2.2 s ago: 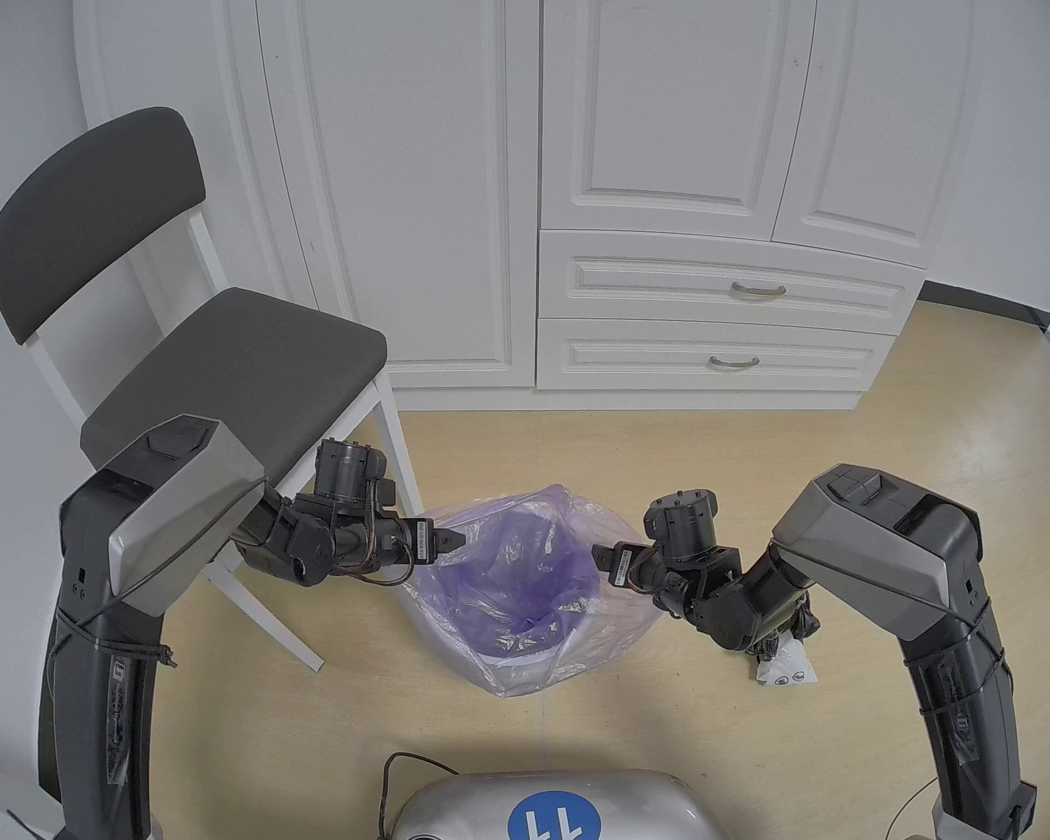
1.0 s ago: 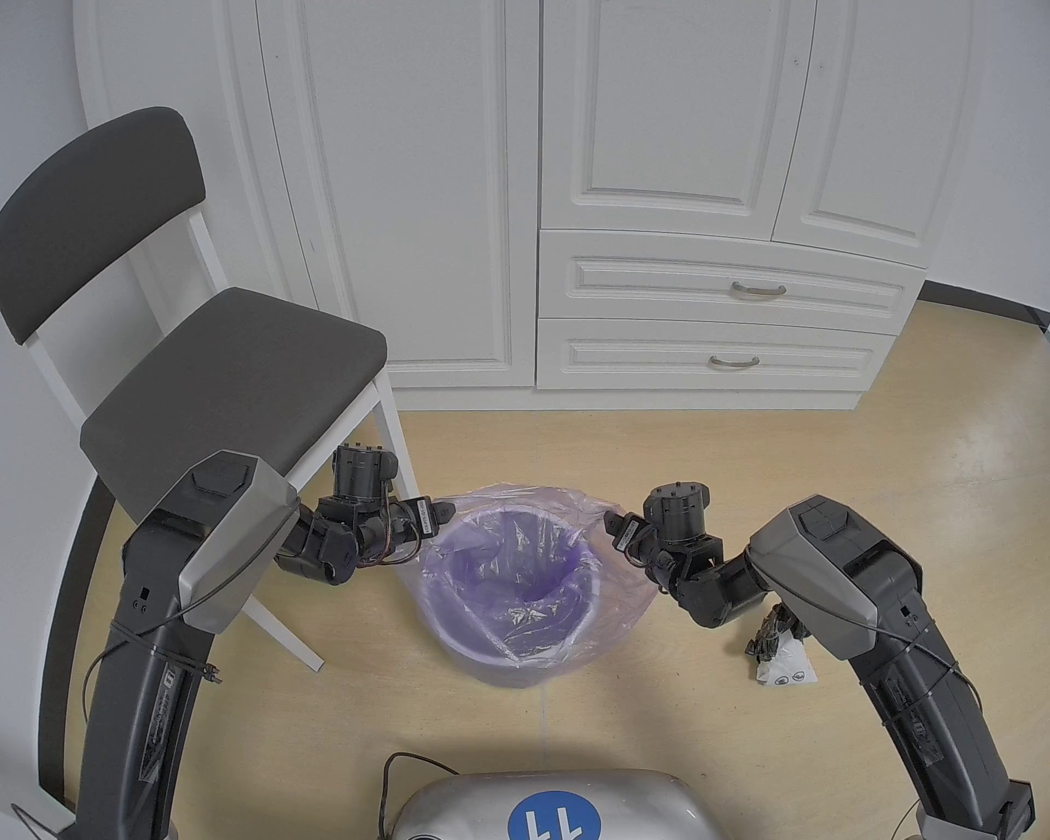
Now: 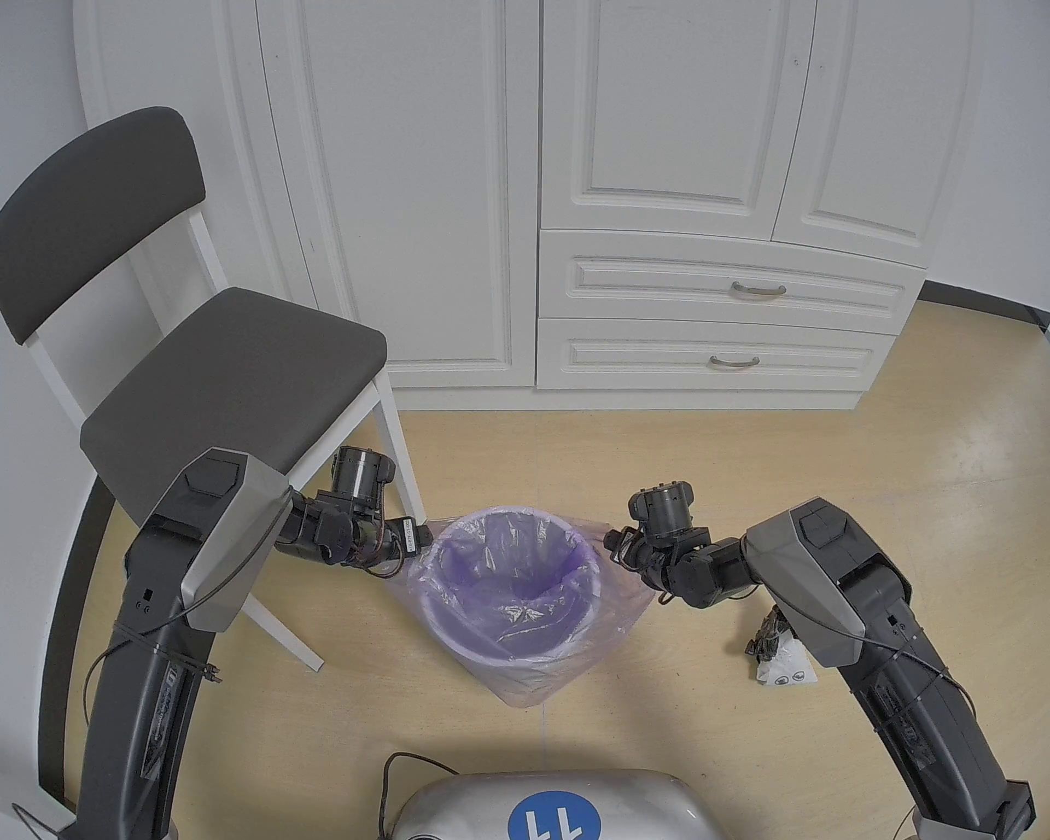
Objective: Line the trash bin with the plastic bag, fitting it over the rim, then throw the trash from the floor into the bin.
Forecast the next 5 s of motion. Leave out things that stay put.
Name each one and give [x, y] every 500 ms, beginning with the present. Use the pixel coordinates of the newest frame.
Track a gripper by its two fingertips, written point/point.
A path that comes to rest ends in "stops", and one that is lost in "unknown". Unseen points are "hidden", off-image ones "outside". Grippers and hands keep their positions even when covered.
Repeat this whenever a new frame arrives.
robot's left gripper: [368, 549]/[429, 539] [357, 541]/[421, 536] [346, 545]/[411, 550] [337, 563]/[400, 575] [349, 561]/[407, 582] [353, 568]/[408, 588] [358, 566]/[415, 581] [349, 568]/[408, 584] [335, 533]/[396, 549] [352, 514]/[413, 532] [350, 514]/[411, 533]
robot's right gripper: [610, 538]/[665, 563] [609, 533]/[666, 558] [618, 581]/[681, 588] [616, 593]/[677, 600] [623, 586]/[681, 581] [620, 610]/[674, 602] [619, 598]/[672, 595] [621, 588]/[677, 584] [622, 528]/[683, 517] [551, 570]/[601, 524] [514, 605]/[555, 561]

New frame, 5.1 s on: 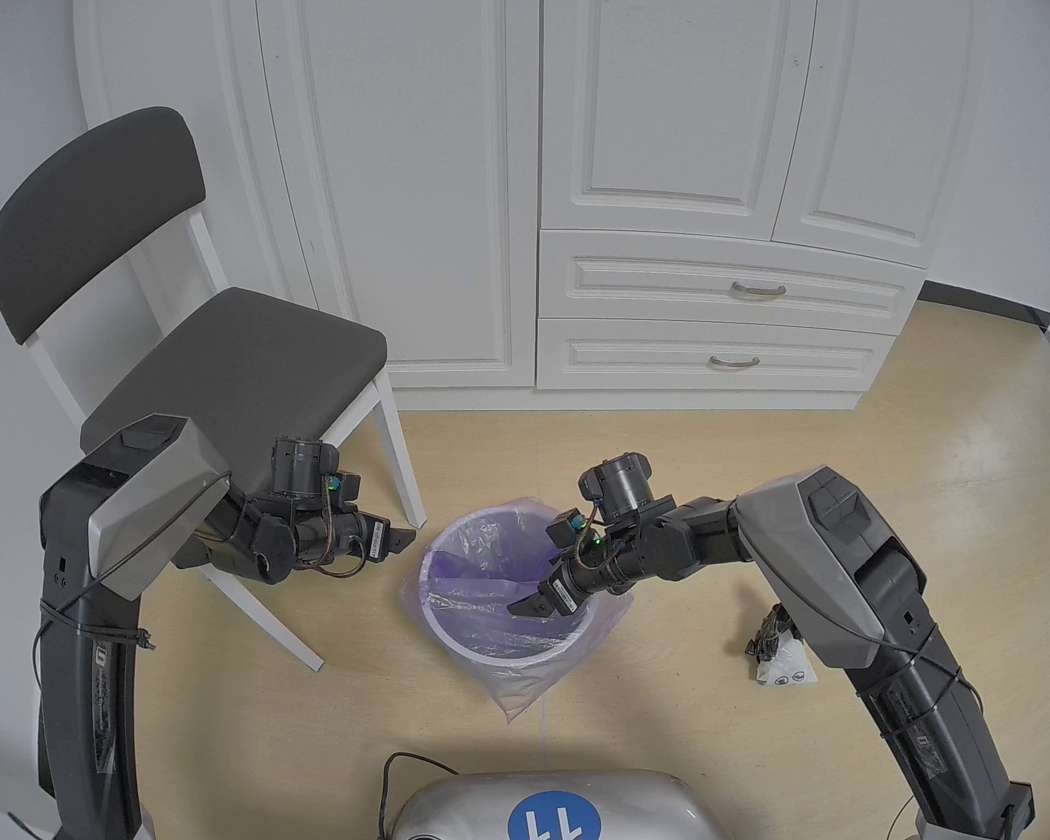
robot's left gripper: [350, 514]/[411, 532] [346, 511]/[407, 528] [345, 510]/[406, 527] [345, 505]/[406, 523] [356, 513]/[416, 532] [364, 518]/[422, 538] [372, 542]/[428, 562] [381, 572]/[445, 586] [394, 596]/[457, 613] [387, 604]/[447, 627] [373, 606]/[429, 631]
robot's right gripper: [513, 607]/[553, 563] [514, 610]/[547, 575] [522, 588]/[524, 586] [522, 630]/[524, 628] [510, 678]/[512, 675] [502, 698]/[520, 669] [504, 683]/[546, 626] [559, 639]/[628, 617] [572, 650]/[639, 634] [591, 671]/[654, 651] [591, 679]/[653, 657]

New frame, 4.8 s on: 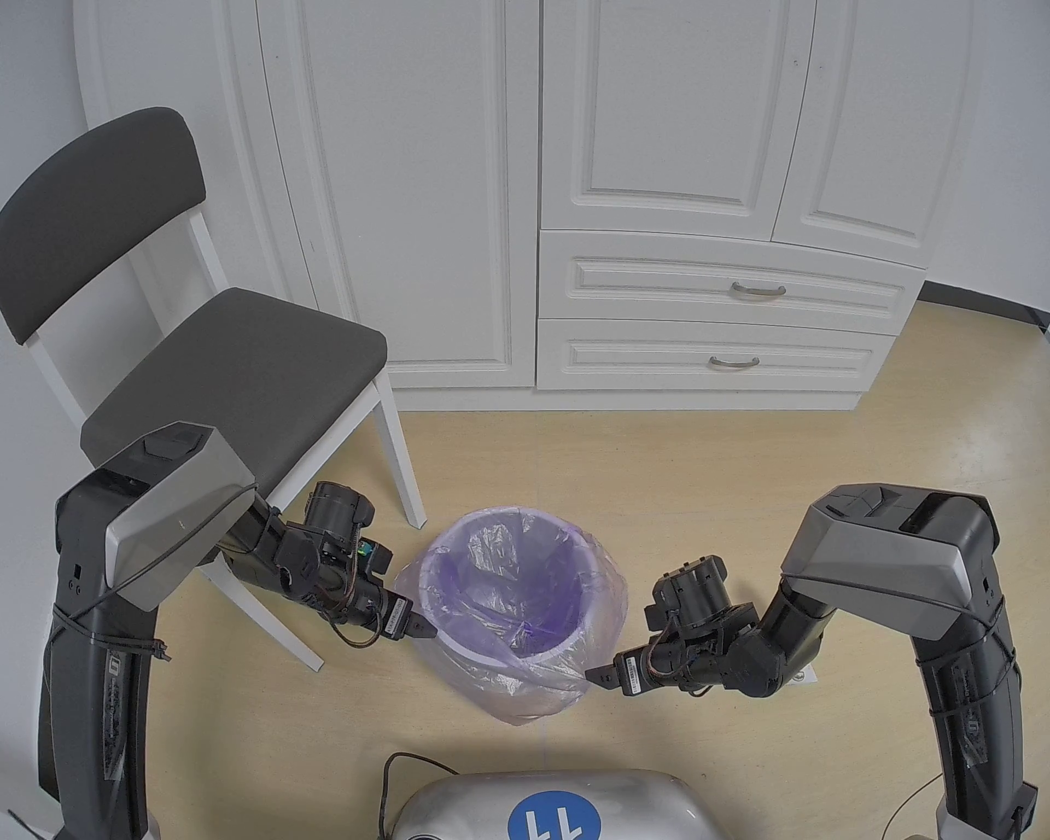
robot's left gripper: [376, 606]/[433, 631] [363, 608]/[418, 636] [358, 611]/[412, 640] [384, 598]/[441, 623] [403, 574]/[465, 595] [404, 598]/[459, 629] [388, 599]/[435, 638] [382, 589]/[429, 624] [369, 585]/[414, 617] [384, 606]/[425, 641] [393, 618]/[434, 655]
robot's right gripper: [591, 675]/[654, 654] [592, 673]/[655, 646] [591, 626]/[654, 610] [579, 632]/[642, 621] [571, 656]/[634, 642] [574, 658]/[637, 644] [584, 649]/[646, 638] [603, 629]/[664, 621] [612, 615]/[672, 609] [592, 594]/[653, 595] [576, 588]/[636, 589]

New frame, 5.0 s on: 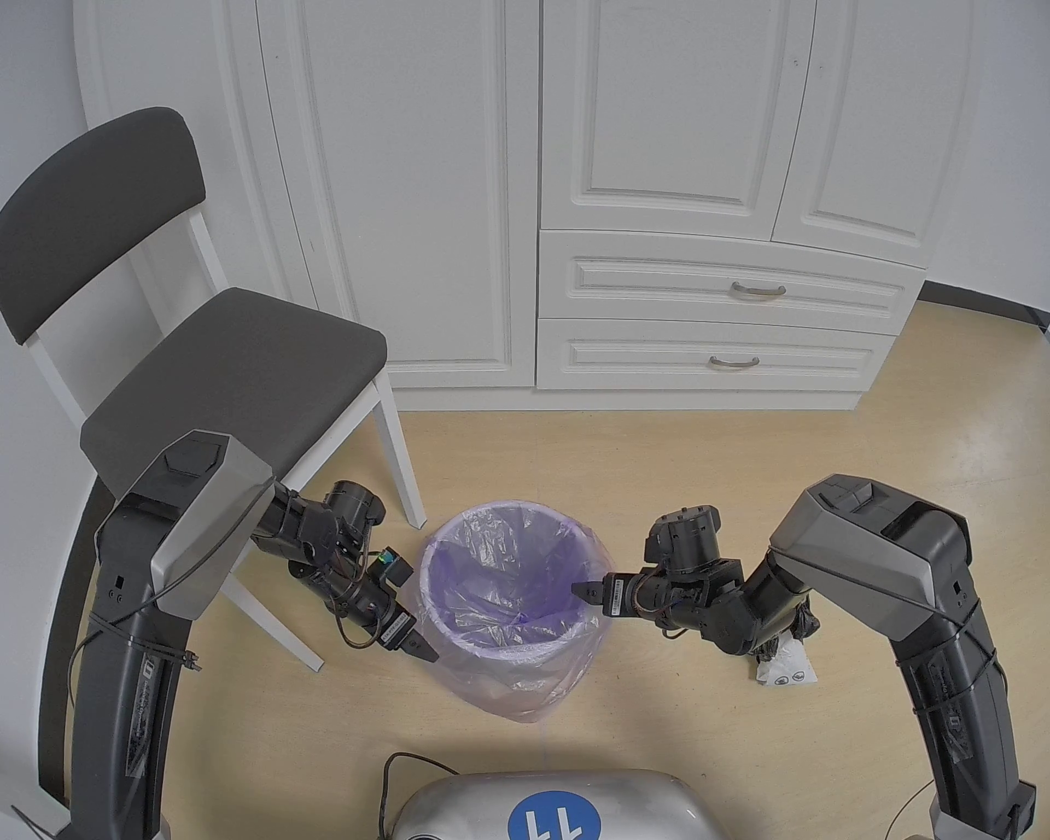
robot's left gripper: [393, 618]/[434, 655] [385, 617]/[427, 655] [373, 594]/[416, 633] [366, 588]/[409, 627] [364, 580]/[408, 618] [370, 572]/[418, 605] [381, 557]/[437, 585] [385, 560]/[442, 586] [400, 570]/[456, 598] [412, 590]/[468, 622] [401, 604]/[449, 646]
robot's right gripper: [576, 588]/[636, 589] [547, 602]/[614, 598] [548, 648]/[616, 631] [590, 674]/[654, 643] [629, 629]/[691, 605] [642, 586]/[702, 570] [594, 594]/[658, 577] [570, 620]/[634, 597] [567, 671]/[628, 634] [562, 700]/[622, 658] [572, 707]/[630, 667]

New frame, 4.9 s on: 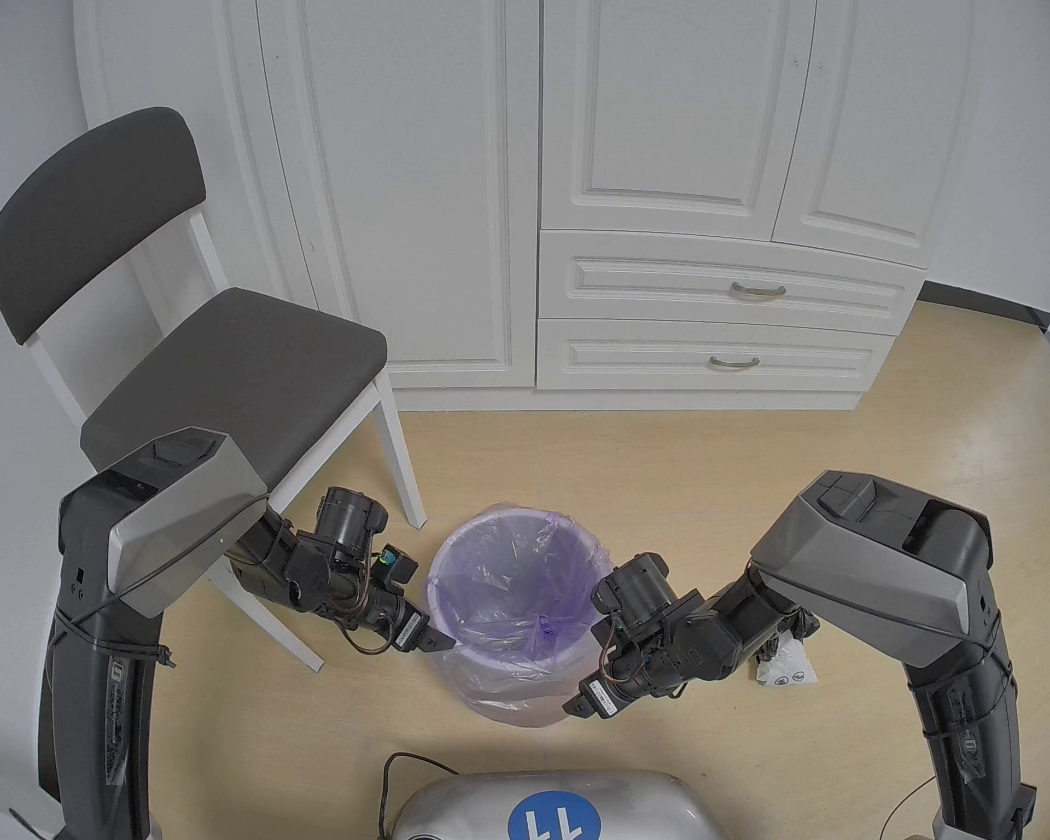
crumpled black and white trash: [784, 637] [784, 637] [784, 637] [784, 637] [784, 637] [784, 637] [784, 637] [784, 637] [784, 637] [778, 626] [763, 595]
robot's left gripper: [403, 601]/[453, 641] [386, 609]/[430, 652] [381, 596]/[426, 634] [377, 567]/[423, 597] [378, 575]/[426, 607] [348, 552]/[401, 593] [342, 499]/[400, 539] [333, 474]/[395, 514] [329, 466]/[392, 506] [325, 463]/[387, 502] [320, 460]/[383, 498]
robot's right gripper: [570, 707]/[628, 666] [589, 705]/[648, 666] [599, 670]/[660, 636] [631, 666]/[689, 640] [649, 616]/[706, 600] [679, 577]/[734, 576] [730, 535]/[780, 542] [759, 556]/[806, 569] [759, 593]/[809, 603] [757, 601]/[805, 610] [778, 590]/[781, 591]

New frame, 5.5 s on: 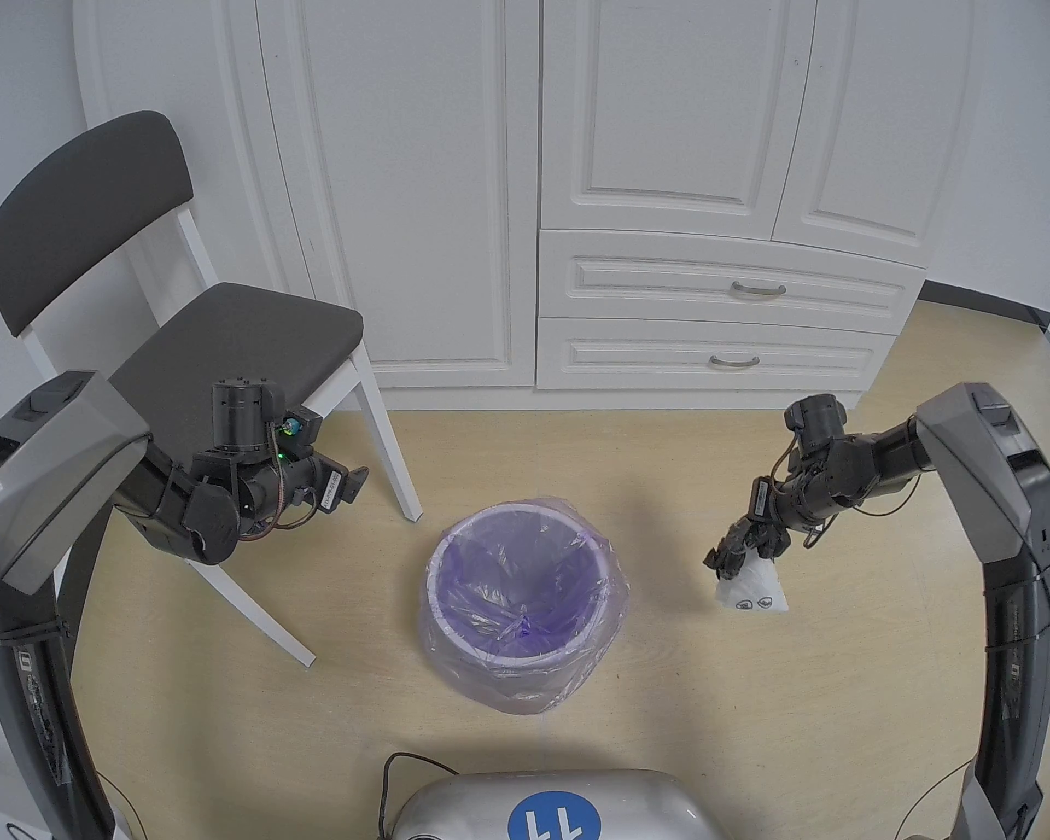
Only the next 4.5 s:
crumpled black and white trash: [748, 564] [728, 539] [709, 513] [643, 500] [543, 528] [526, 572] [522, 584] [526, 588] [522, 590] [515, 587]
robot's left gripper: [293, 433]/[359, 467] [297, 422]/[363, 457] [321, 449]/[386, 485] [343, 431]/[415, 467] [256, 347]/[335, 370] [230, 320]/[308, 336] [231, 323]/[309, 339] [237, 327]/[315, 344] stops
robot's right gripper: [757, 520]/[760, 521] [723, 475]/[726, 475] [722, 465]/[726, 466] [658, 452]/[662, 453] [561, 492]/[565, 493] [529, 546]/[533, 547] [540, 589]/[543, 590] [537, 570]/[541, 570] stops

